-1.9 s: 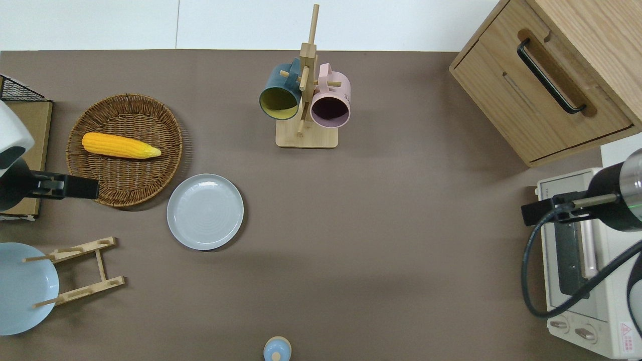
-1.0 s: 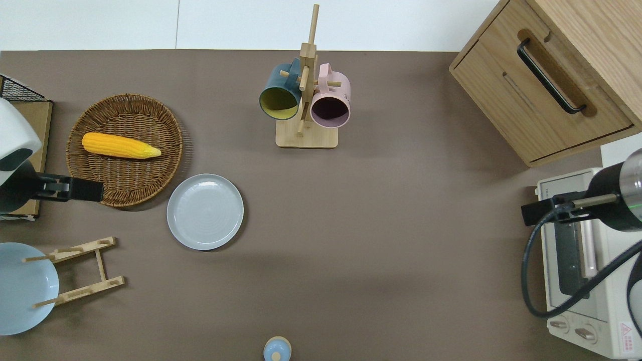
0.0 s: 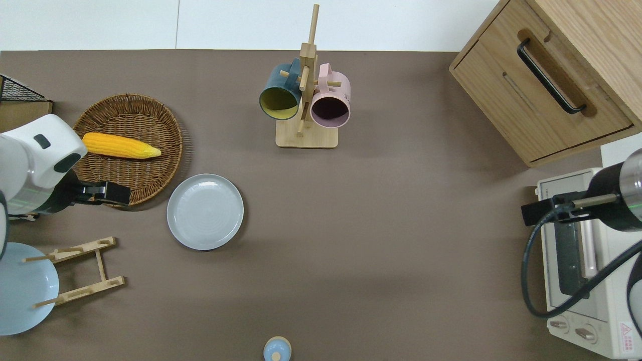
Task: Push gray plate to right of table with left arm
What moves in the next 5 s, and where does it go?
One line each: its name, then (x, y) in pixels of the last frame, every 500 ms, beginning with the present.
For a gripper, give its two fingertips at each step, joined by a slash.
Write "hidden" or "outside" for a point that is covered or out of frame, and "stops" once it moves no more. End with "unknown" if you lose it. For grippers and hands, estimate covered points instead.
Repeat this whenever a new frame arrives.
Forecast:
gray plate: (206, 212) (206, 212) (206, 212) (206, 212) (206, 212) (206, 212) (206, 212) (207, 212) (216, 214) (227, 216) (247, 218)
robot's left gripper: (126, 201)/(76, 201) (148, 204)/(104, 207) (166, 212)/(128, 215) (174, 214)/(137, 218) (180, 221)/(146, 225) (185, 221)/(154, 227) (175, 222)/(173, 222) (175, 221)/(173, 222) (185, 222)/(184, 222) (196, 223)/(195, 223) (220, 224)/(219, 224)

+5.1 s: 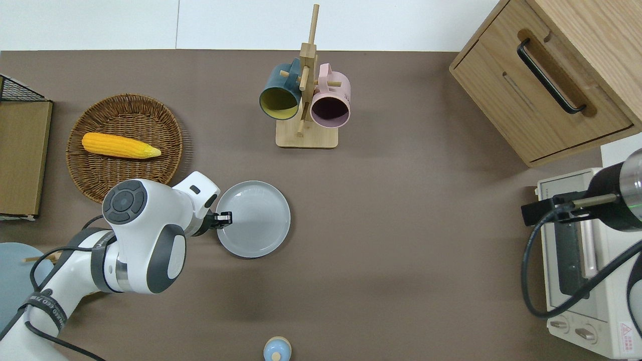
gray plate: (253, 219) (282, 220) (306, 221) (328, 220) (358, 223) (390, 228) (400, 229) stops
robot's left gripper: (225, 225)/(223, 225) (247, 225)/(245, 226) (276, 226)/(274, 227) (305, 227)/(304, 227) (330, 230)/(329, 230) (363, 235)/(361, 235) (370, 235)/(367, 236) (390, 233)/(359, 241) (380, 229)/(347, 238) (337, 217)/(302, 224) (270, 204)/(233, 206)

